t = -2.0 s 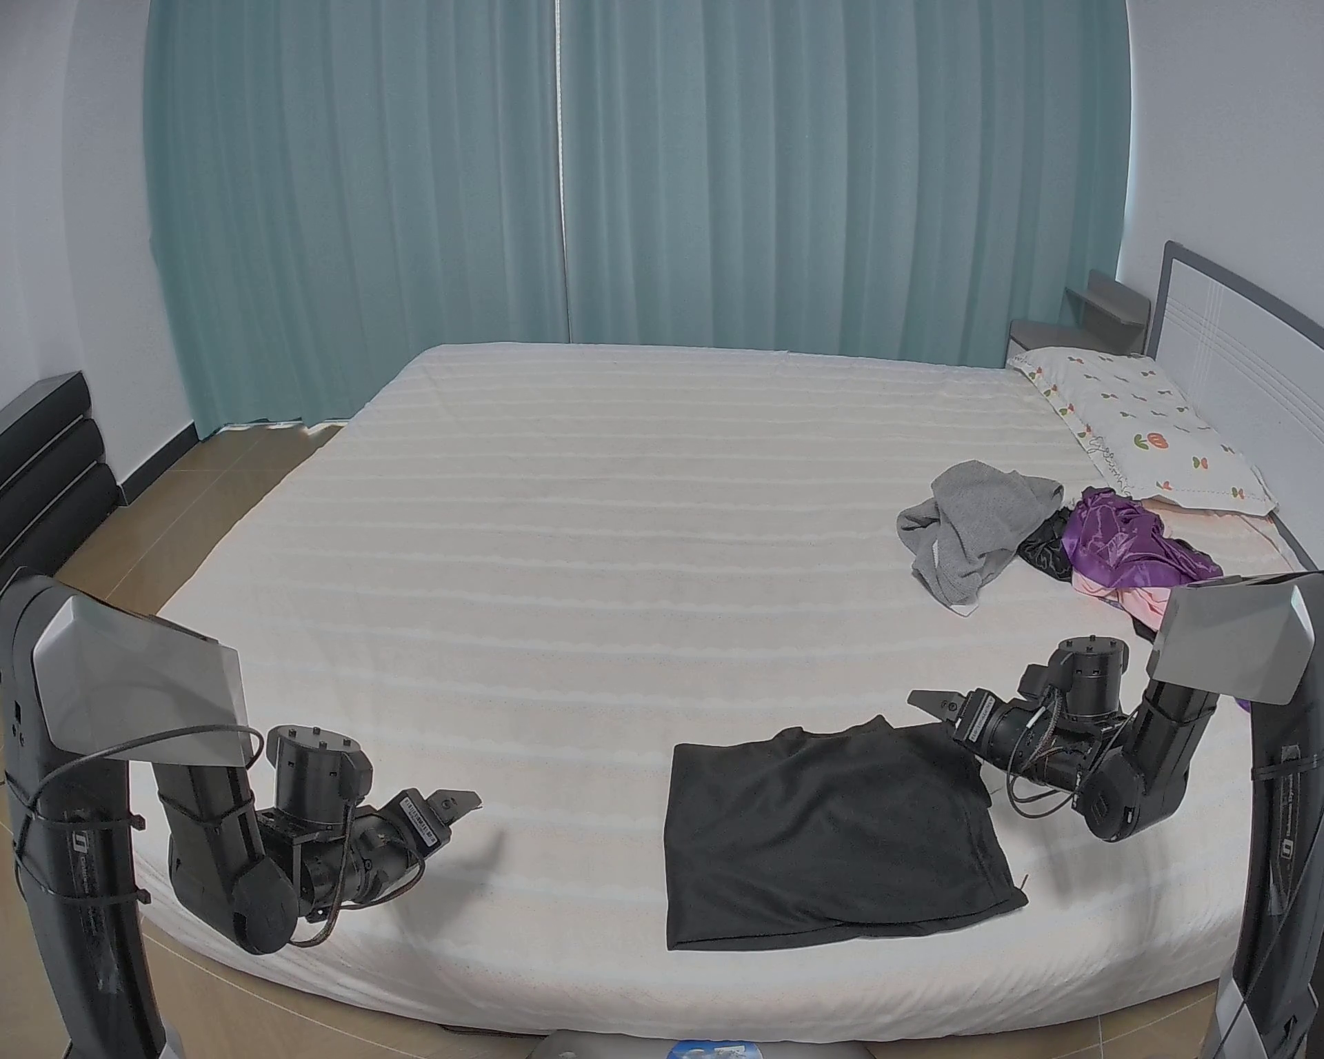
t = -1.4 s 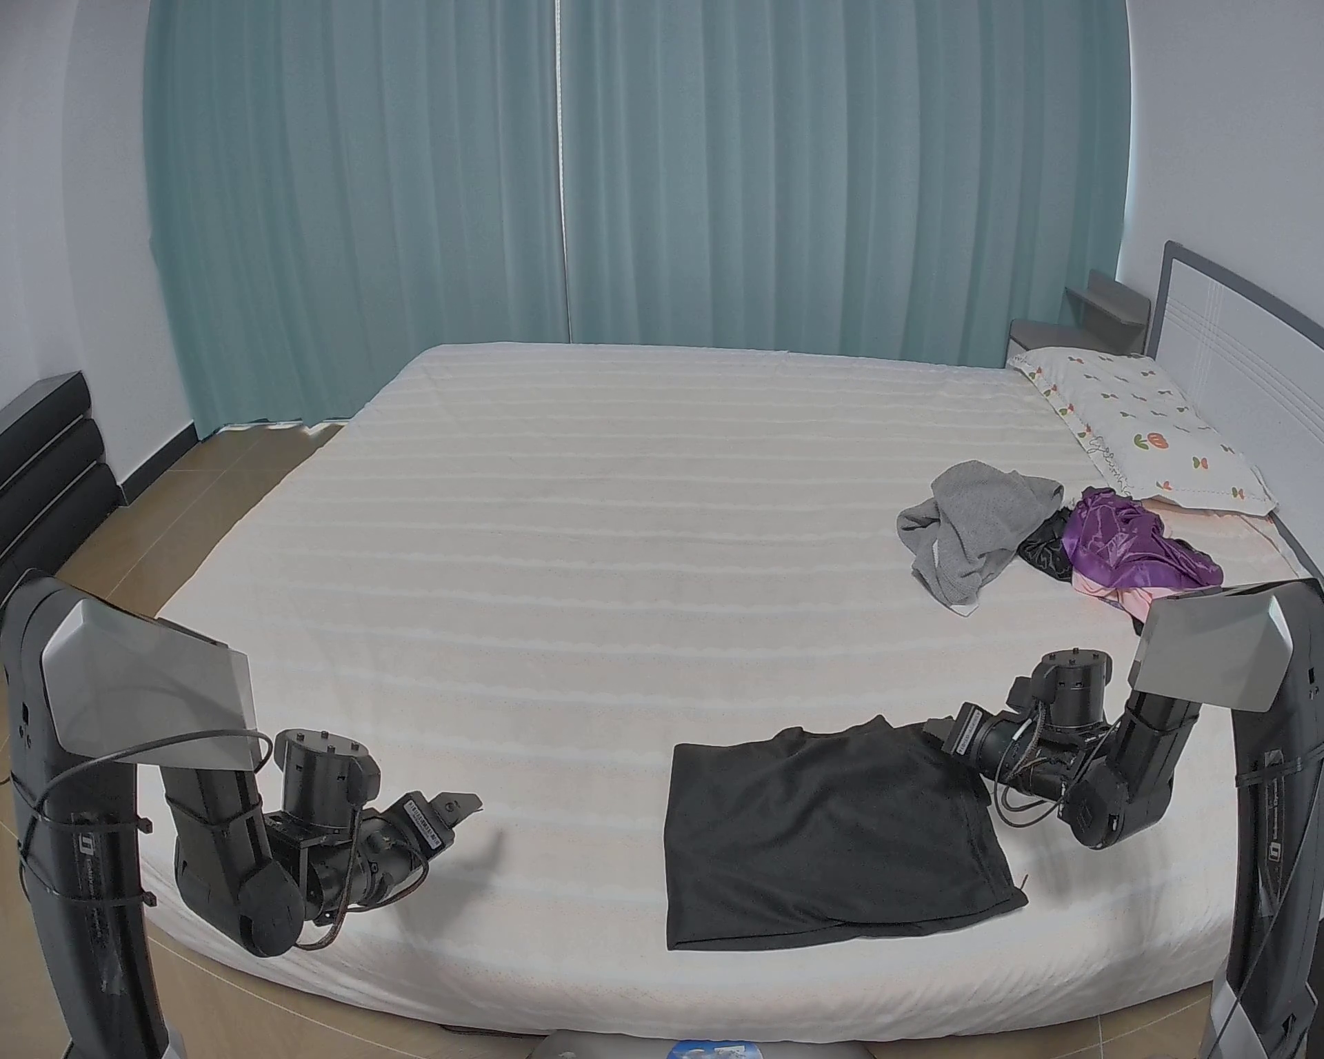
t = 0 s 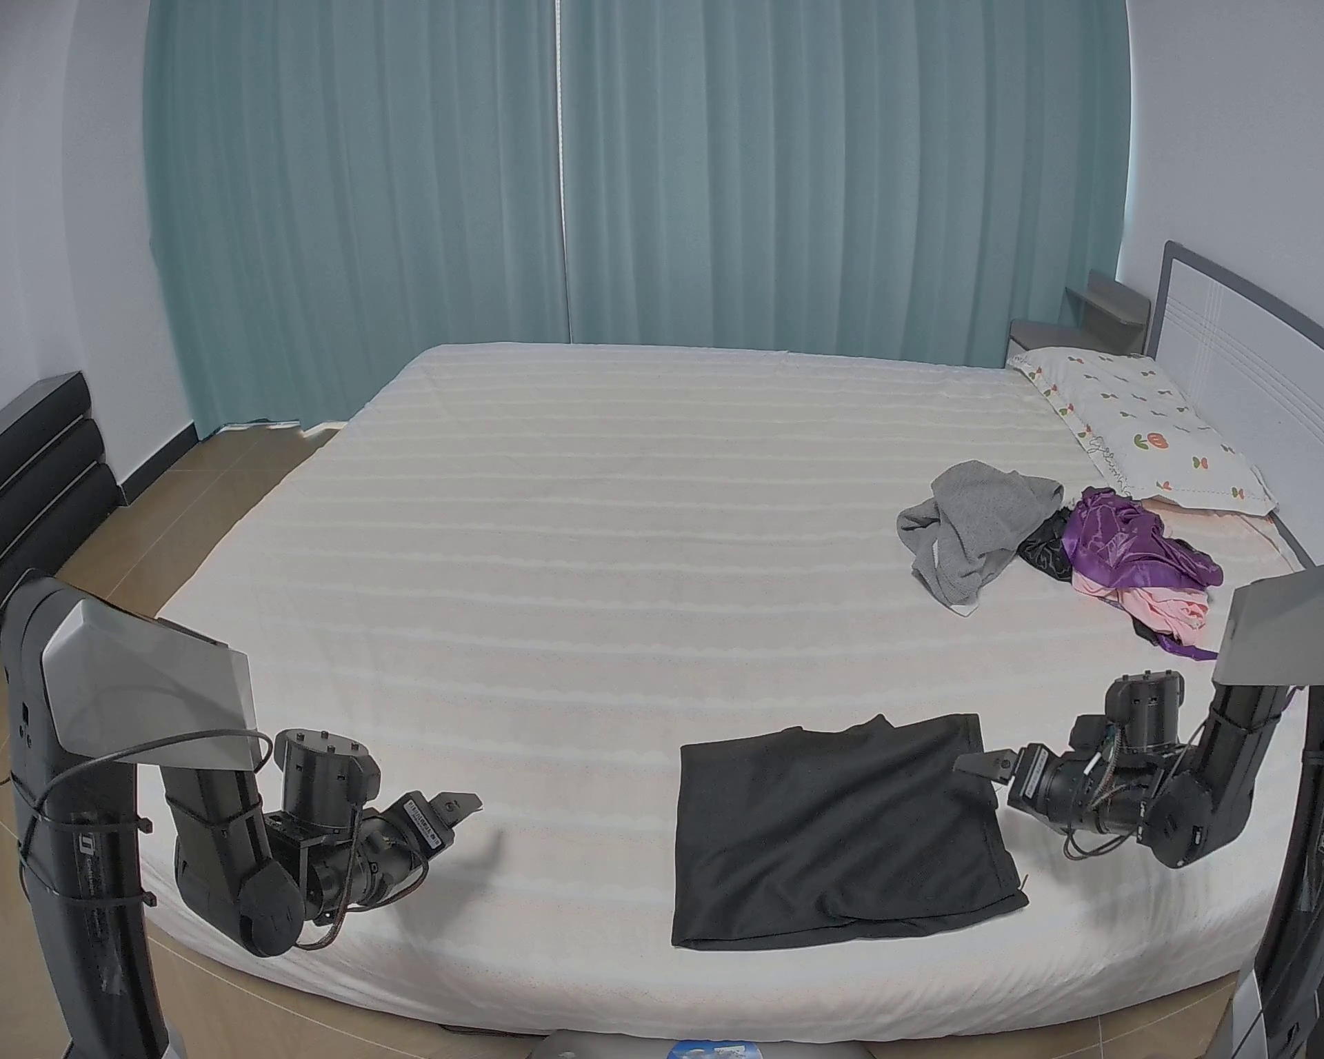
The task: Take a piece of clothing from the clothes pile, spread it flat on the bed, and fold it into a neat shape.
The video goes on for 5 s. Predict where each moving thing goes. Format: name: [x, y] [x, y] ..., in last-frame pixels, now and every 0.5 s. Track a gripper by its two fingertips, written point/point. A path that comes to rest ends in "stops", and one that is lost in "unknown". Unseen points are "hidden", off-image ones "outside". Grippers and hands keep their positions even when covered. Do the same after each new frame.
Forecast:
robot's right gripper: [960, 762]/[1011, 798] [965, 831]/[1022, 848] [988, 857]/[999, 860] [1014, 860]/[1017, 860] [1026, 872]/[1030, 872] [996, 828]/[1055, 834] [953, 716]/[1005, 755] [931, 701]/[981, 745] [969, 706]/[972, 708] [978, 704]/[981, 707] [969, 704]/[991, 726]

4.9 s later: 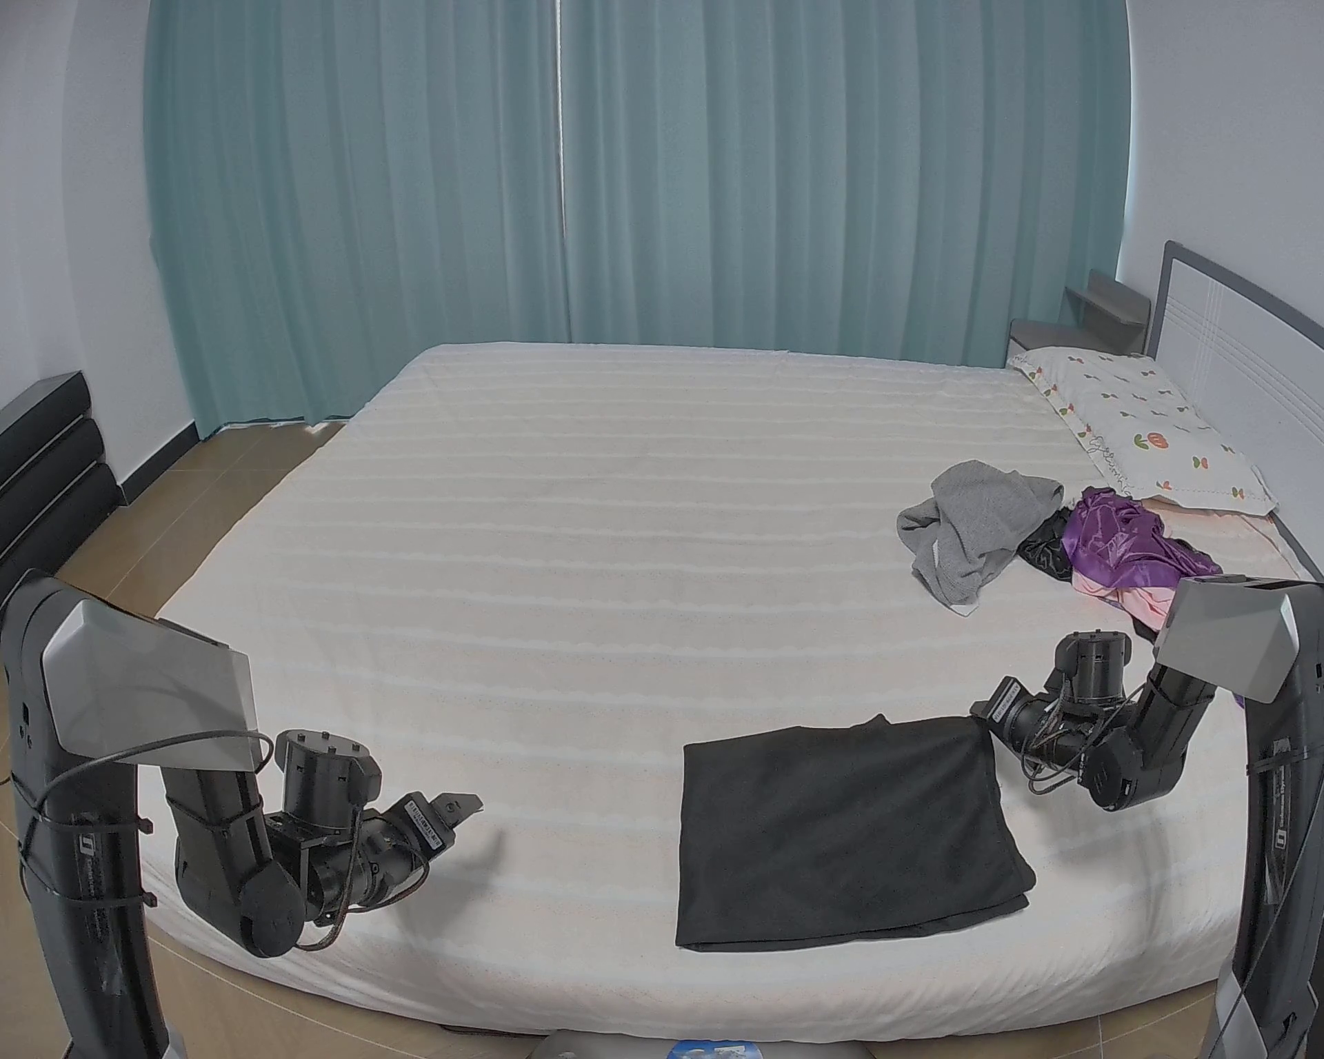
black folded garment: [846, 836] [846, 836] [845, 830] [838, 807] [800, 808] [729, 815] [713, 821] stops
robot's left gripper: [410, 854]/[476, 805] [410, 853]/[476, 804] [410, 853]/[476, 803] [411, 850]/[477, 800] [411, 849]/[477, 799] [411, 849]/[477, 798] [437, 827]/[504, 778] [496, 791]/[573, 760] [533, 802]/[615, 777] [569, 795]/[577, 792] [562, 791]/[568, 789]
robot's right gripper: [977, 709]/[984, 717] [966, 692]/[1006, 746] stops

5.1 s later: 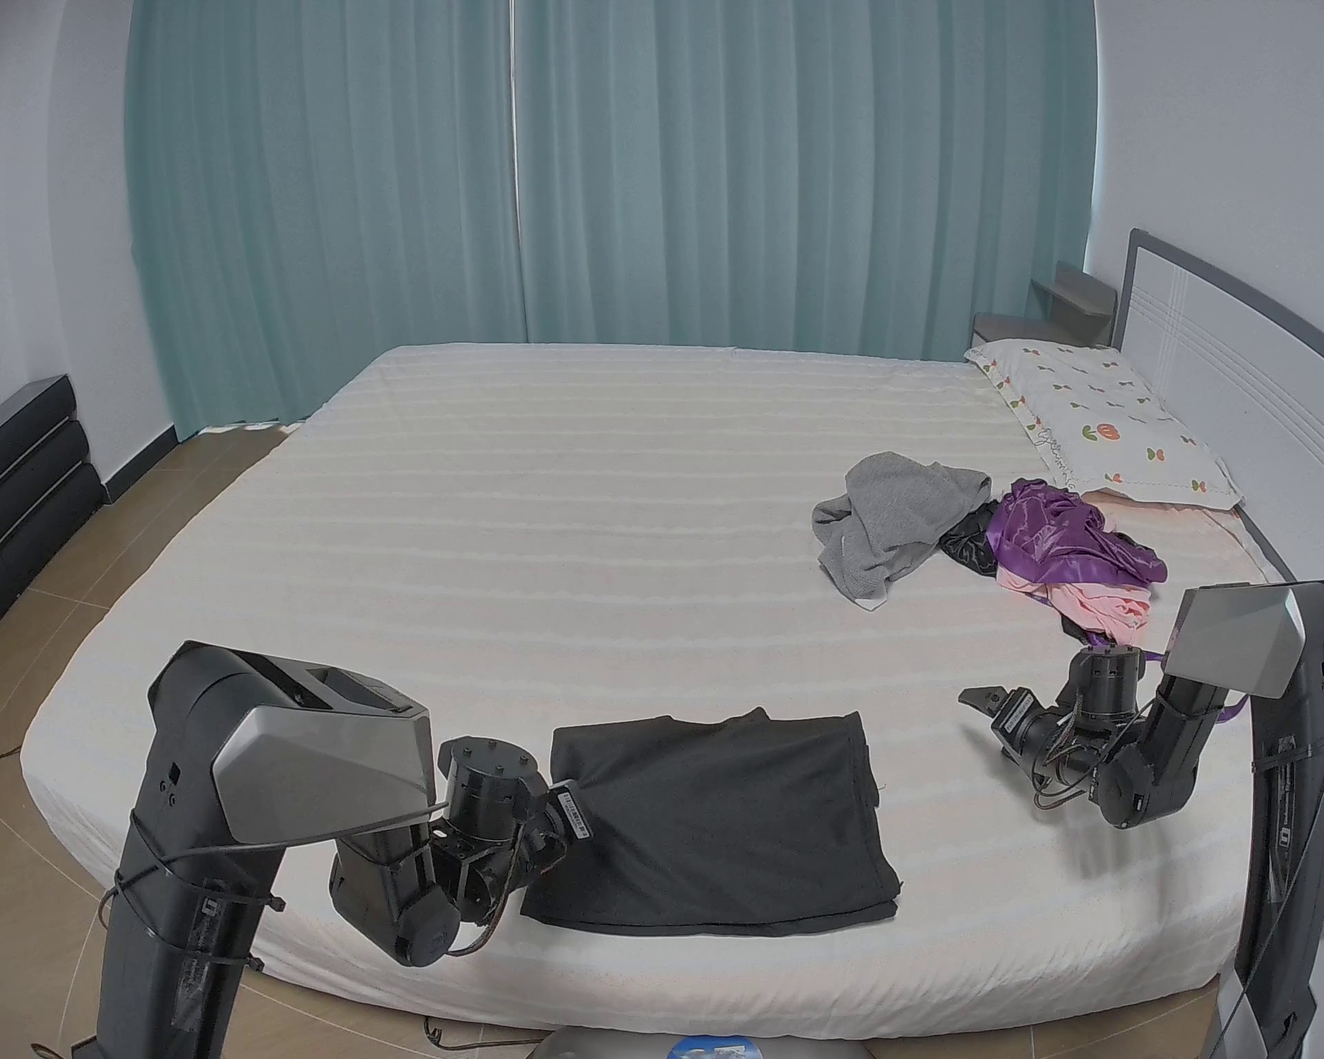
black folded garment: [710, 825] [703, 827] [693, 825] [674, 819] stops
robot's left gripper: [563, 791]/[568, 789] [549, 797]/[555, 795] [527, 788]/[532, 786] [508, 778]/[513, 776] [506, 770]/[512, 768] [510, 772]/[515, 770] [490, 774]/[543, 752] [466, 775]/[541, 740] [428, 748]/[501, 708] [326, 637]/[404, 587] [142, 605]/[235, 563]
robot's right gripper: [964, 698]/[1005, 750] [964, 698]/[1005, 750] [964, 698]/[1005, 750] [965, 698]/[1006, 750] [964, 698]/[1005, 750] [964, 698]/[1005, 750] [964, 699]/[1006, 750] [964, 699]/[1005, 750] [983, 699]/[1025, 753] [1041, 634]/[1092, 684] [1111, 649]/[1184, 670]

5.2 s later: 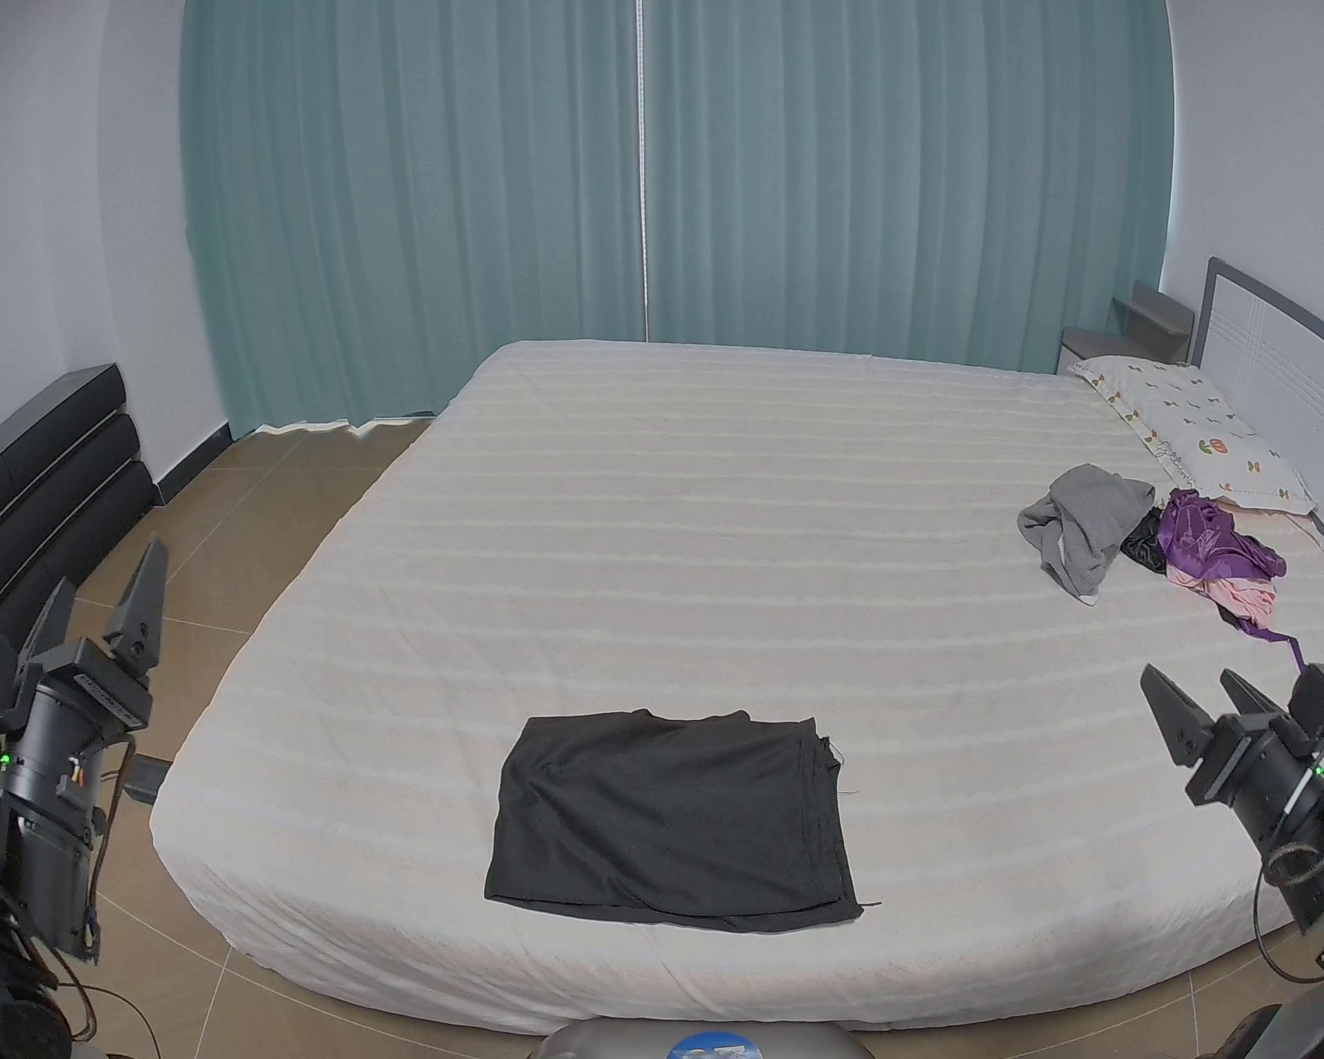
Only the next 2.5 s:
robot's left gripper: [68, 592]/[154, 547] outside/[48, 692] outside outside/[28, 829] [58, 881]/[148, 926] [59, 881]/[148, 925]
robot's right gripper: [1152, 672]/[1226, 678] [1239, 786]/[1310, 764] [1276, 879]/outside [1313, 822]/outside [1258, 877]/outside [1245, 889]/[1314, 842]

